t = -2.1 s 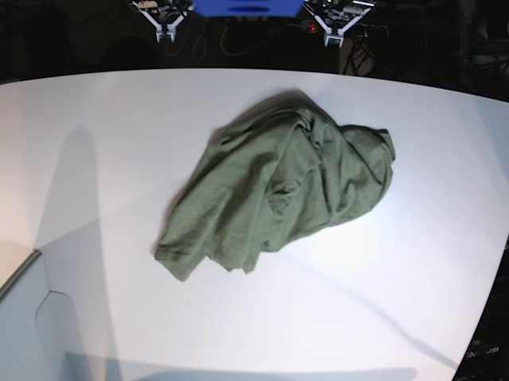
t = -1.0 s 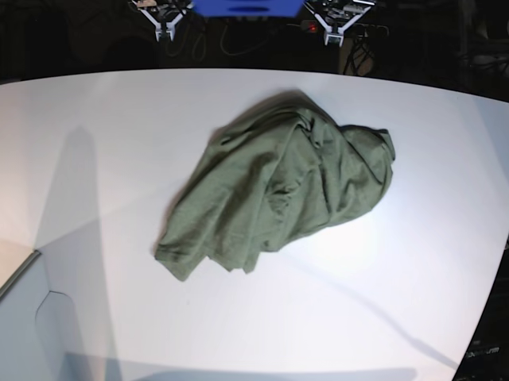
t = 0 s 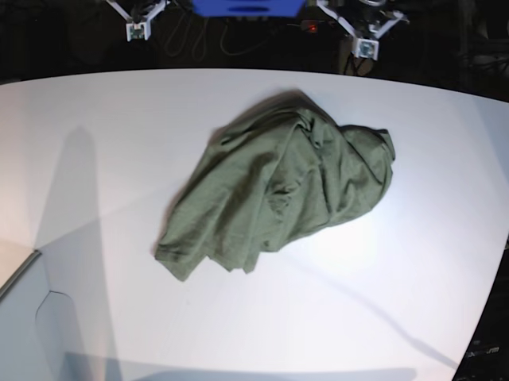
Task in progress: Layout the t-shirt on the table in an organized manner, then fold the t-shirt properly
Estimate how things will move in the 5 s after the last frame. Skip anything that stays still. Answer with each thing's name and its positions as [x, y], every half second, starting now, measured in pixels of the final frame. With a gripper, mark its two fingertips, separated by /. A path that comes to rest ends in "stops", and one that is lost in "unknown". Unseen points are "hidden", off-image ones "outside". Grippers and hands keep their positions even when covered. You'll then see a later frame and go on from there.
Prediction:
green t-shirt: [279, 184] [279, 184] [279, 184] [280, 185] [280, 186] [285, 189] [286, 189] [280, 194] [276, 188] [273, 181] [269, 174]
robot's left gripper: [352, 34]/[352, 34] [377, 89]/[377, 89] [392, 147]/[392, 147] [411, 135]/[370, 138] [400, 142]/[365, 147] [384, 160]/[383, 161] [385, 161]/[384, 162] [391, 159]/[389, 160] [420, 142]/[419, 143] [421, 117]/[416, 121] [451, 163]/[433, 176]
robot's right gripper: [156, 20]/[155, 20] [139, 96]/[138, 96] [193, 152]/[183, 154] [215, 161]/[197, 165] [211, 163]/[194, 167] [206, 224]/[189, 228] [197, 248]/[165, 255] [159, 242]/[157, 242] [102, 239]/[100, 239] [70, 211]/[68, 210] [74, 202]/[72, 201]

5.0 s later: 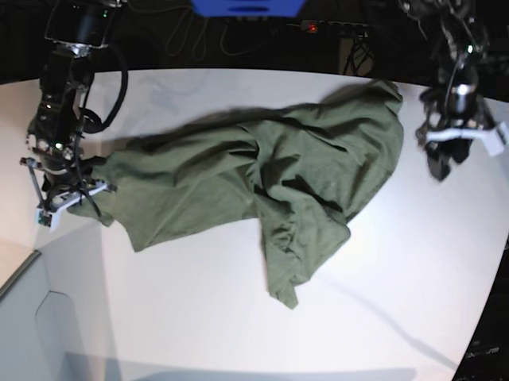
green t-shirt: [269, 174] [269, 174] [270, 183] [272, 195] [273, 196] [274, 196] [294, 193] [318, 190] [324, 187] stops
robot's left gripper: [451, 163]/[433, 176] [347, 213]/[328, 223] [326, 271]/[325, 272] [340, 295]/[321, 309] [388, 230]/[354, 252] [401, 197]/[367, 215] [397, 194]/[397, 194] [458, 153]/[457, 154] [462, 141]/[461, 142] stops
robot's right gripper: [74, 202]/[72, 201] [87, 198]/[85, 197] [86, 196]/[84, 195] [85, 195]/[83, 195] [87, 195]/[85, 195] [87, 195]/[85, 195] [88, 179]/[86, 178] [93, 173]/[79, 169] [153, 205]/[124, 205] [173, 206]/[145, 208] [149, 221]/[147, 221]

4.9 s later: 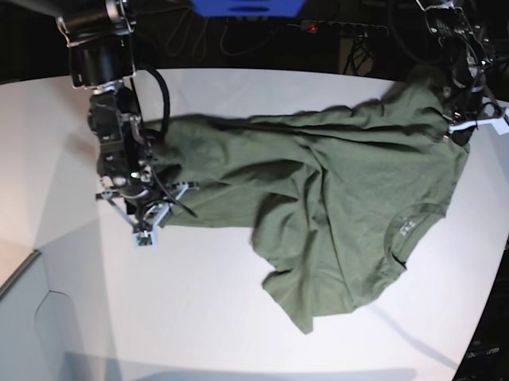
green t-shirt: [324, 187] [315, 196] [305, 205] [303, 208] [303, 208] [303, 209] [304, 208] [309, 210] stops
robot's left gripper: [461, 140]/[460, 141] [455, 139]/[455, 140] [441, 143]/[440, 143] [435, 146]/[435, 146] [436, 150]/[436, 150] [437, 153]/[437, 154] [443, 156]/[443, 157] stops
robot's right gripper: [158, 209]/[156, 209] [102, 232]/[100, 232] [97, 254]/[93, 253] [111, 289]/[92, 285] [97, 223]/[76, 221] [114, 187]/[94, 188] [101, 202]/[99, 203] [123, 262]/[121, 262] [172, 282]/[155, 288] [119, 255]/[92, 256] [136, 221]/[110, 222]

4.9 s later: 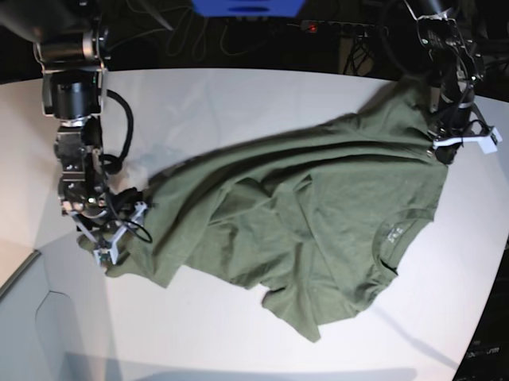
green t-shirt: [307, 214] [307, 214] [301, 209] [280, 190] [265, 178] [262, 170] [262, 173] [262, 175] [262, 180] [268, 192] [279, 197]
robot's left gripper: [445, 158]/[445, 159] [444, 159]/[444, 159] [444, 159]/[443, 160] [439, 155]/[438, 156] [427, 153]/[427, 154] [436, 139]/[435, 140] [443, 129]/[431, 139] [448, 189]/[433, 202] [418, 201]/[399, 211] [437, 180]/[420, 191] [447, 157]/[429, 168]
robot's right gripper: [134, 224]/[108, 225] [140, 214]/[118, 215] [124, 177]/[122, 178] [90, 121]/[88, 121] [102, 65]/[100, 65] [105, 53]/[102, 53] [88, 96]/[60, 94] [103, 157]/[95, 156] [118, 149]/[117, 149] [105, 200]/[104, 200] [122, 240]/[121, 240]

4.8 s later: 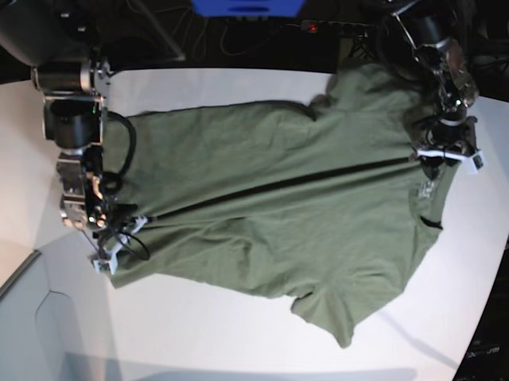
green t-shirt: [278, 198] [279, 197] [280, 195] [280, 195] [280, 195] [280, 195] [279, 195] [264, 200] [239, 209] [222, 214] [220, 214]
robot's left gripper: [448, 156]/[431, 167] [464, 189]/[444, 200] [489, 214]/[470, 226] [472, 240]/[454, 252] [451, 256]/[432, 265] [450, 223]/[432, 233] [435, 216]/[417, 226] [396, 233]/[394, 235] [359, 255]/[358, 256] [346, 276]/[344, 276] [351, 283]/[350, 284]
robot's right gripper: [123, 228]/[122, 228] [118, 258]/[116, 258] [149, 241]/[129, 242] [228, 183]/[206, 187] [224, 174]/[201, 178] [248, 158]/[225, 162] [233, 151]/[210, 156] [171, 169]/[150, 169] [90, 197]/[72, 193] [111, 207]/[85, 200] [267, 150]/[236, 159]

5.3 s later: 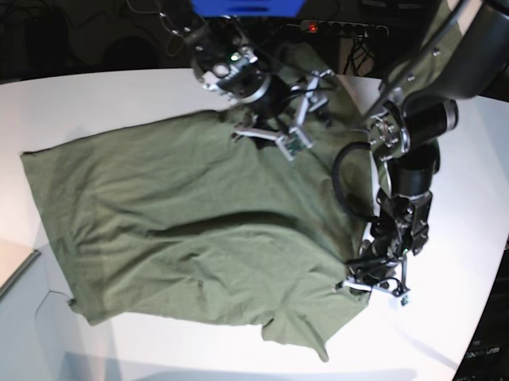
green t-shirt: [220, 215] [221, 215] [223, 215] [223, 226] [264, 252] [325, 280] [309, 283] [251, 274] [231, 267] [207, 258] [199, 254]
robot's left gripper: [358, 286]/[357, 287] [357, 286]/[355, 287] [356, 286]/[354, 287] [371, 340]/[369, 341] outside outside outside outside outside [168, 375]/[135, 363] [255, 298]/[221, 291]
robot's right gripper: [326, 124]/[299, 142] [335, 120]/[312, 138] [338, 117]/[335, 120] [315, 180]/[313, 181] [342, 203]/[340, 205] [375, 232]/[374, 234] [265, 269]/[263, 269] [146, 277]/[145, 277] [138, 232]/[137, 232] [90, 224]/[89, 224] [78, 215]/[77, 215]

